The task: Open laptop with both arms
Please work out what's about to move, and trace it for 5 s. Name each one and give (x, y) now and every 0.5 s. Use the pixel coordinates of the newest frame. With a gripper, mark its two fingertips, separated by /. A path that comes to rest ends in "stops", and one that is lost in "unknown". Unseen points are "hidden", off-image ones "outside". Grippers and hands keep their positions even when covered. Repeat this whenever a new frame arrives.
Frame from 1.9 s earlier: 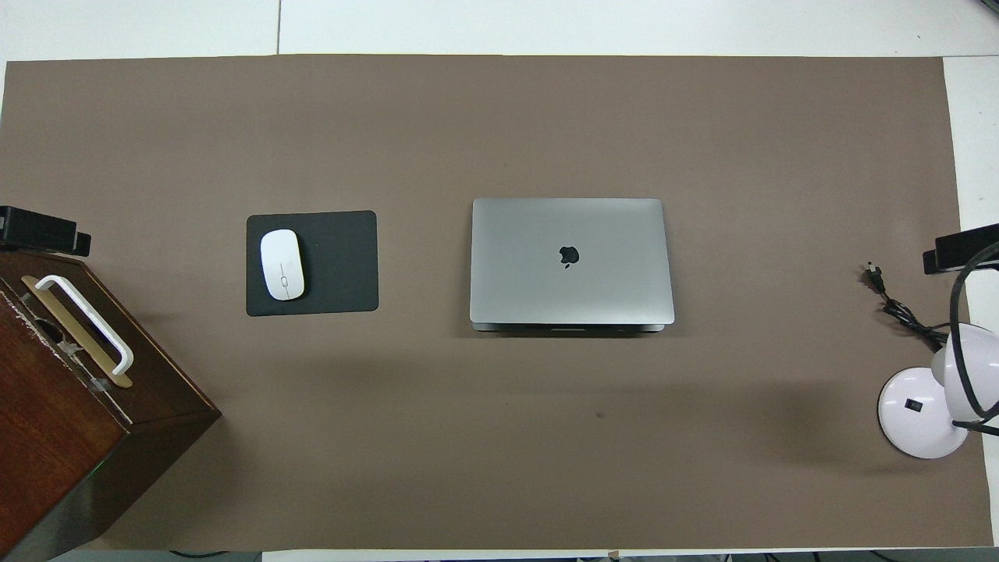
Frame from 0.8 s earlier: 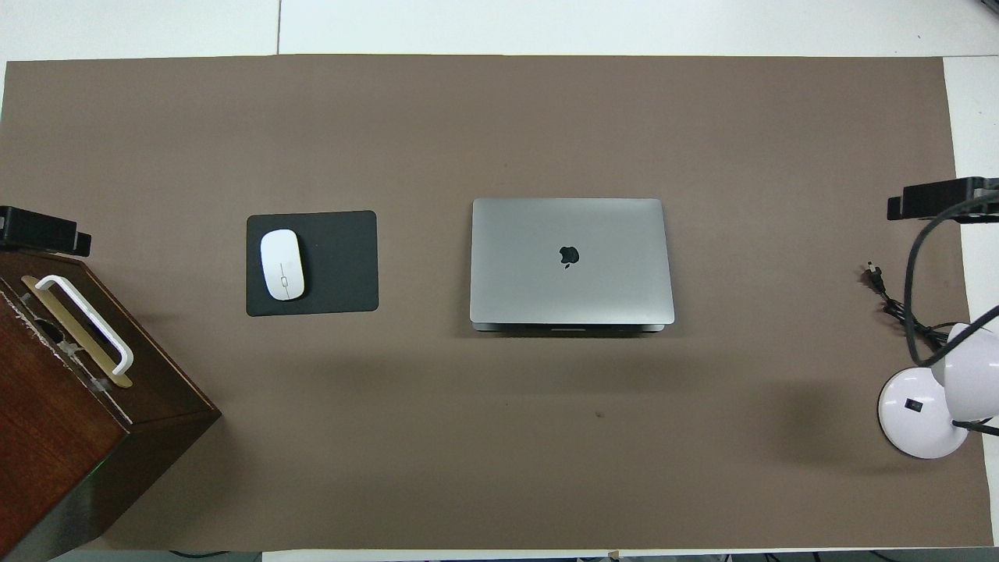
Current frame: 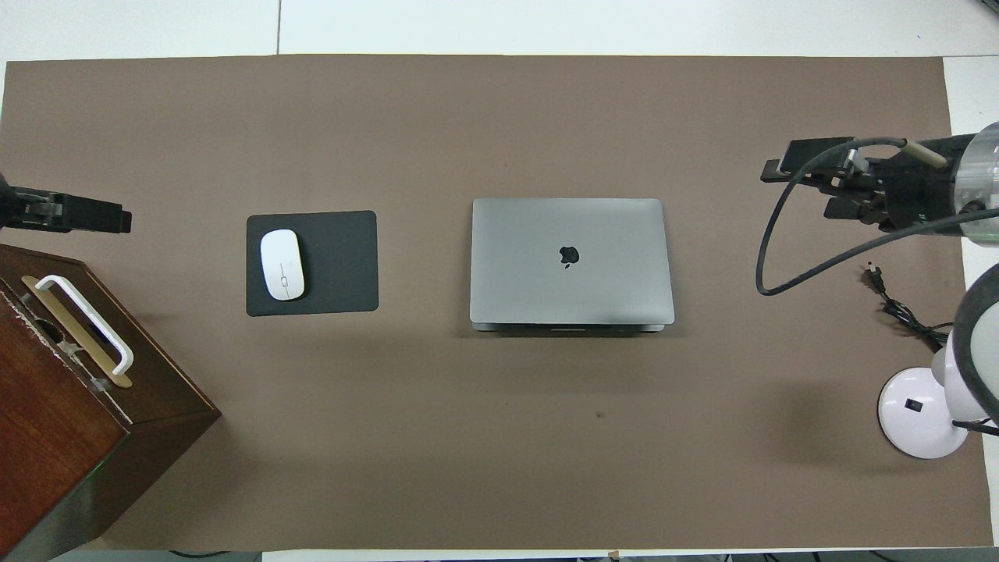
robot's left gripper: (120, 220)/(35, 214) (195, 237)/(117, 226) (246, 245)/(174, 230) (310, 275)/(246, 261) (384, 296)/(325, 283) (428, 314)/(373, 297) (463, 332)/(411, 314) (469, 332)/(417, 313) (461, 322)/(430, 313) (446, 321)/(445, 321) (454, 303)/(454, 302)
robot's right gripper: (828, 204)/(769, 171) (741, 236)/(699, 186) (680, 298)/(647, 240) (651, 360)/(615, 308) (655, 369)/(622, 319) (637, 370)/(606, 322) (628, 361)/(599, 314) (628, 346)/(601, 300) (628, 330)/(613, 279) (627, 337)/(614, 286) (626, 341)/(612, 290)

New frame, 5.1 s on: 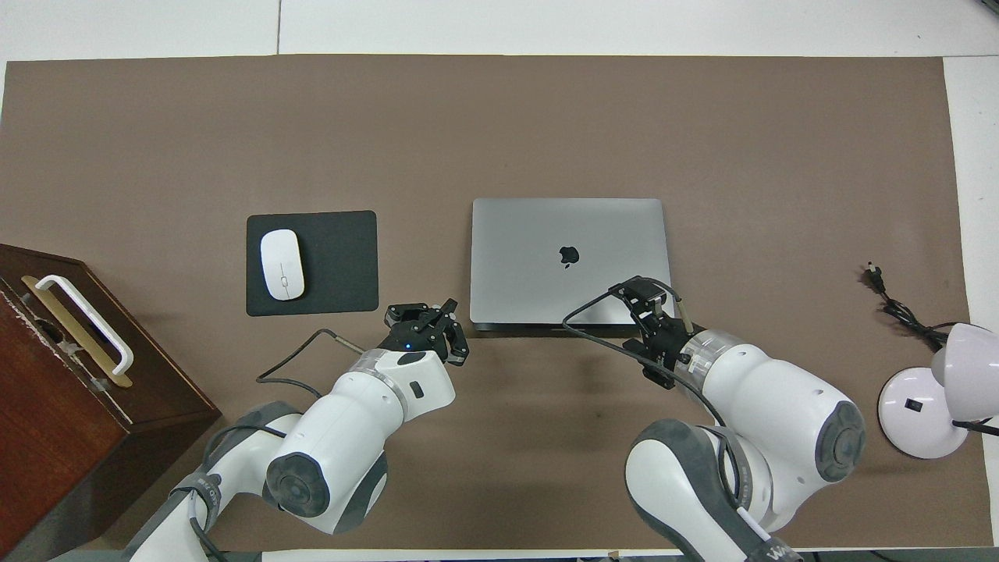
robot's left gripper: (452, 302)/(451, 301) (446, 305)/(446, 305) (455, 296)/(454, 296) (458, 291)/(457, 291) (464, 292)/(464, 292) (470, 296)/(469, 295) (480, 303)/(480, 303) stops
robot's right gripper: (627, 339)/(614, 289) (629, 339)/(616, 289) (637, 334)/(624, 285) (640, 330)/(626, 281) (643, 324)/(632, 275) (642, 324)/(631, 274) (642, 320)/(630, 271) (641, 319)/(629, 270) (638, 308)/(627, 258) (634, 296)/(626, 245) (632, 277)/(625, 225)

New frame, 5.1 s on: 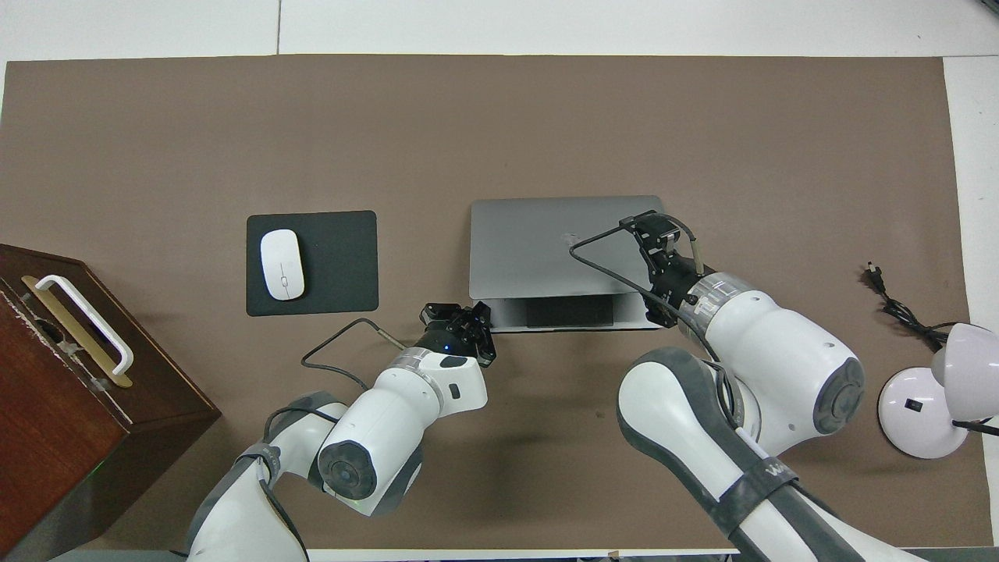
silver laptop: (570, 264) (570, 264) (570, 263) (570, 253) (571, 241) stops
robot's left gripper: (481, 304)/(481, 304) (481, 304)/(481, 304) (481, 304)/(481, 304) (481, 304)/(481, 304) (481, 304)/(481, 304) (481, 304)/(481, 304) (481, 304)/(481, 304) (480, 298)/(479, 297) (471, 285)/(470, 285) (432, 270)/(431, 270) (341, 253)/(340, 253)
robot's right gripper: (631, 273)/(625, 221) (632, 243)/(628, 188) (633, 215)/(632, 157) (639, 179)/(644, 116) (654, 160)/(661, 97) (660, 133)/(670, 68) (622, 141)/(633, 75) (635, 61)/outside (720, 85)/(683, 34) (913, 209)/(847, 185) (981, 255)/(886, 244)

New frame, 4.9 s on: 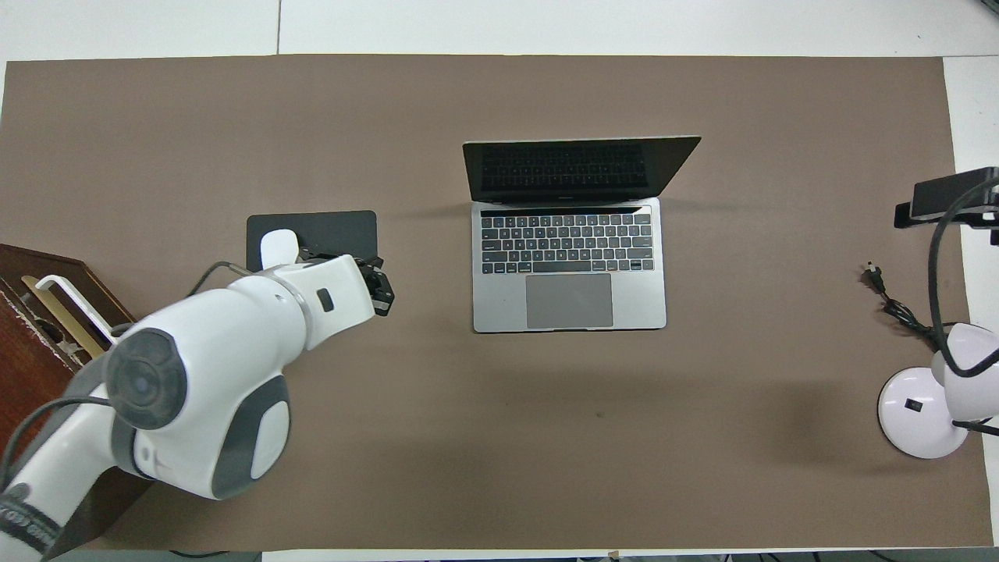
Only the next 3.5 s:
robot's left gripper: (375, 261)/(374, 260) (256, 254)/(255, 254) (176, 268)/(147, 254) (113, 260)/(36, 246) (82, 229)/outside (70, 259)/outside (61, 263)/outside (61, 261)/outside
robot's right gripper: (994, 233)/(903, 217) (981, 280)/(888, 273) outside/(940, 269) outside/(913, 267) (983, 273)/(897, 259) stops

